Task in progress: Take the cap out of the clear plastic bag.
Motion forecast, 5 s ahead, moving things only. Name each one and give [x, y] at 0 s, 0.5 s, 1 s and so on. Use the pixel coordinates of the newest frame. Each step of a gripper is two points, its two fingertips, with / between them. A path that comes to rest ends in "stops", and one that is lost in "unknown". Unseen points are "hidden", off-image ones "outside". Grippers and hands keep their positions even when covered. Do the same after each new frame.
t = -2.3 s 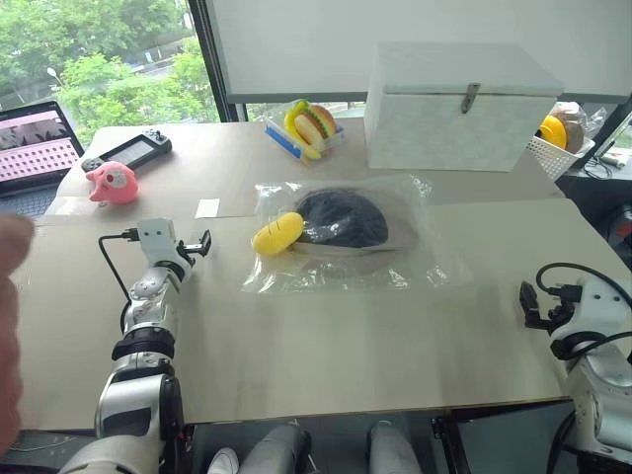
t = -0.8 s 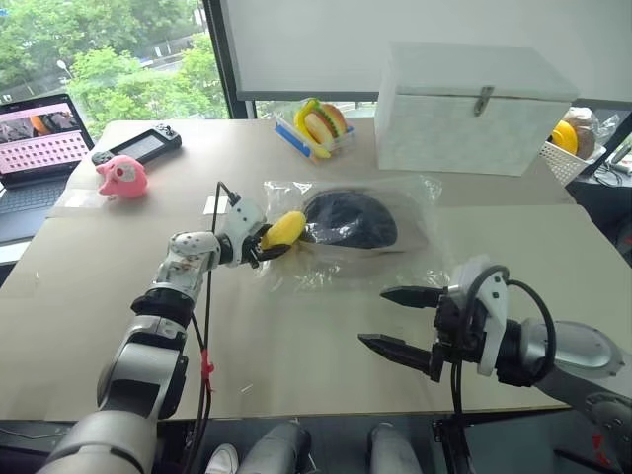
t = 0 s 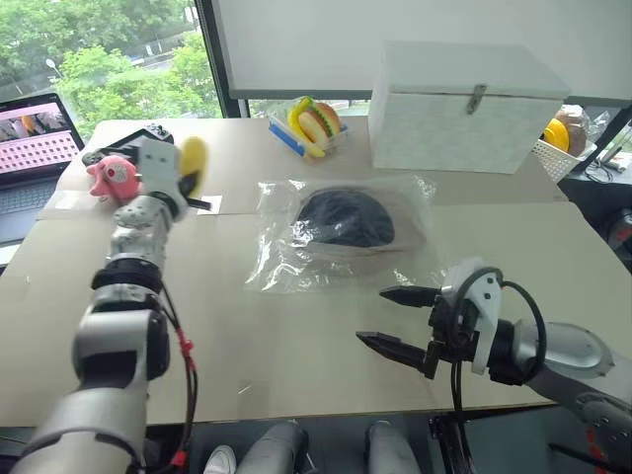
yellow bread-shaped plush toy: [192, 166] [125, 205] [124, 208] [101, 218] [115, 215] [127, 212] stops
clear plastic bag: [353, 234] [357, 234] [354, 234] [343, 234] [352, 234] [359, 234] [364, 229] [370, 223] [373, 221] [378, 222] [382, 222]
beige cap with black lining: [358, 226] [362, 226] [360, 226] [349, 224] [355, 225] [362, 226] [369, 223] [378, 220] [382, 217] [385, 218] [388, 219]
left gripper: [178, 168]/[199, 173] [109, 200]/[141, 205] [99, 201]/[158, 204] [294, 177]/[311, 219] [315, 214]/[326, 259] [329, 250]/[334, 295] [332, 238]/[333, 281] [352, 226]/[352, 268] [359, 236]/[360, 268] [355, 234]/[356, 253] [352, 231]/[353, 239]
right gripper: [355, 333]/[379, 292] [358, 327]/[383, 293] [358, 329]/[383, 295] [363, 328]/[389, 294] [421, 312]/[452, 283] [469, 298]/[505, 273] [464, 300]/[502, 274] [462, 302]/[500, 275] stops

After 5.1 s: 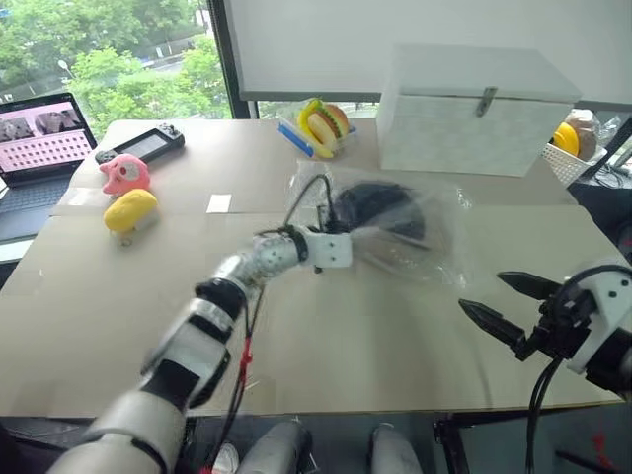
yellow bread-shaped plush toy: [130, 210] [130, 210] [130, 209] [125, 210] [117, 213] [111, 215] [109, 215] [104, 219] [103, 220] [105, 219] [87, 226]
clear plastic bag: [383, 222] [364, 221] [360, 239] [355, 243] [349, 242] [343, 242] [343, 241] [344, 234] [341, 213] [346, 210] [350, 269]
beige cap with black lining: [389, 219] [371, 220] [371, 234] [371, 236] [370, 236] [366, 235] [365, 235] [359, 230] [356, 212] [361, 215] [371, 247]
left gripper: [352, 230]/[353, 236] [323, 218]/[324, 224] [320, 230]/[321, 234] [315, 228]/[314, 243] [303, 228]/[299, 262] [280, 227]/[280, 263] [256, 202]/[273, 229] [271, 204]/[293, 229] [275, 205]/[297, 230] [275, 206]/[298, 231] [280, 202]/[301, 224]
right gripper: [458, 300]/[496, 274] [451, 302]/[489, 274] [443, 306]/[480, 278] [425, 308]/[458, 278] [398, 308]/[429, 277] [390, 305]/[420, 276] [350, 297]/[382, 268] [340, 275]/[367, 250] [339, 244]/[363, 227] [355, 243]/[362, 238] [391, 276]/[393, 270]

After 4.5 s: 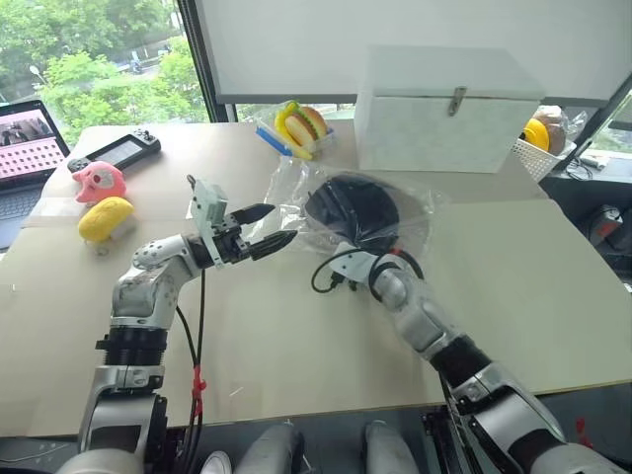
yellow bread-shaped plush toy: [105, 219] [87, 226] [81, 229] [78, 231] [81, 230] [89, 228] [89, 226] [84, 228] stops
clear plastic bag: [346, 210] [350, 269] [341, 271] [336, 252] [344, 254] [350, 253] [352, 253] [349, 254] [350, 250] [353, 245] [361, 239]
beige cap with black lining: [361, 215] [371, 247] [363, 242] [344, 230] [355, 233] [358, 233] [361, 232] [358, 232] [357, 232] [359, 231] [367, 233]
left gripper: [275, 206]/[298, 231] [280, 202]/[301, 224] [285, 211]/[306, 232] [287, 212]/[306, 235] [291, 213]/[310, 236] [296, 219]/[318, 240] [294, 240]/[297, 280] [299, 236]/[295, 280] [307, 247]/[306, 259] [323, 241]/[323, 245] [345, 226]/[345, 231]
right gripper: [355, 243]/[362, 238] [391, 276]/[393, 270] [386, 264]/[388, 258] [372, 240]/[375, 233] [459, 245]/[449, 222] [454, 247]/[478, 215] [373, 274]/[397, 257] [358, 283]/[384, 270] [353, 256]/[381, 245] [311, 242]/[330, 229] [308, 223]/[326, 213]

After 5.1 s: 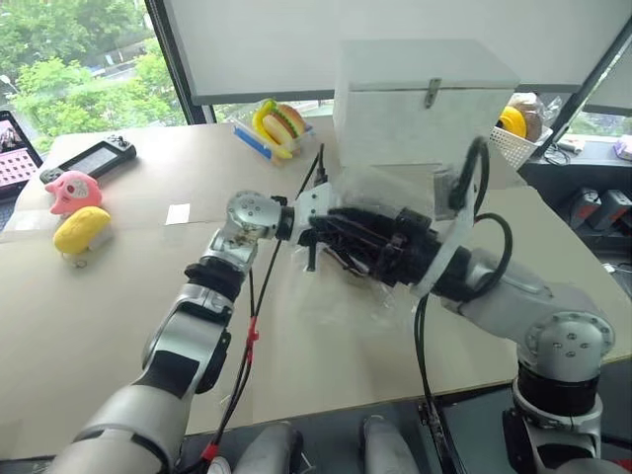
clear plastic bag: [362, 238] [382, 224] [394, 219] [392, 215] [386, 207] [384, 207] [377, 211] [377, 213] [376, 215] [376, 216] [379, 219]
beige cap with black lining: [369, 234] [383, 233] [393, 229] [391, 226] [389, 221] [384, 220] [373, 230] [371, 234] [370, 239] [369, 242] [367, 262]
left gripper: [350, 223]/[350, 228] [367, 207]/[367, 214] [371, 202]/[368, 221] [368, 203]/[366, 221] [364, 202]/[363, 219] [363, 202]/[364, 219] [354, 207]/[354, 225] stops
right gripper: [309, 219]/[329, 210] [325, 300]/[346, 285] [361, 280]/[389, 257] [359, 268]/[386, 249] [359, 253]/[385, 238] [360, 247]/[378, 235] [346, 239]/[354, 232] [347, 252]/[355, 246] [348, 265]/[356, 260] [351, 279]/[357, 276] [370, 312]/[377, 308]

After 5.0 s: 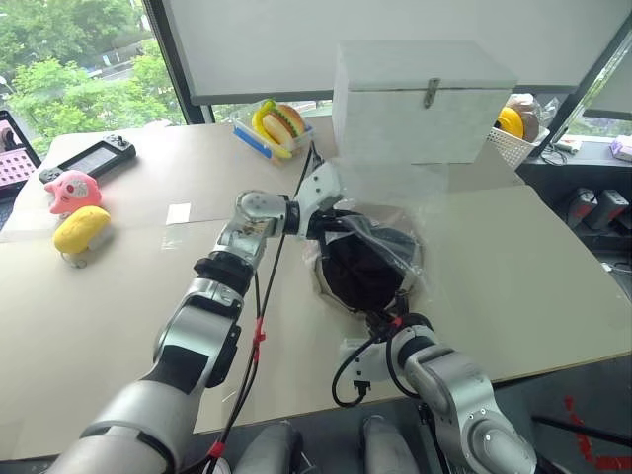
clear plastic bag: [379, 219] [381, 216] [384, 211] [376, 203] [315, 215] [287, 221] [299, 243] [294, 241] [274, 234] [254, 226] [242, 221]
beige cap with black lining: [367, 262] [375, 257] [415, 191] [480, 63] [425, 180] [392, 232] [392, 267] [401, 270] stops
left gripper: [354, 212]/[354, 229] [357, 217]/[357, 231] [355, 209]/[354, 218] [343, 207]/[343, 214] [271, 214]/[268, 222] [230, 236]/[229, 246] [252, 269]/[250, 295] [239, 276]/[256, 313] [181, 274]/[213, 293] [122, 273]/[170, 274] [91, 273]/[145, 263]
right gripper: [370, 312]/[377, 308] [380, 287]/[387, 280] [471, 192]/[476, 184] [562, 91]/[569, 83] [450, 176]/[458, 169] [392, 263]/[399, 252] [383, 331]/[392, 308] [405, 339]/[434, 304] [436, 311]/[473, 287] [467, 283]/[512, 271] [483, 271]/[533, 265]

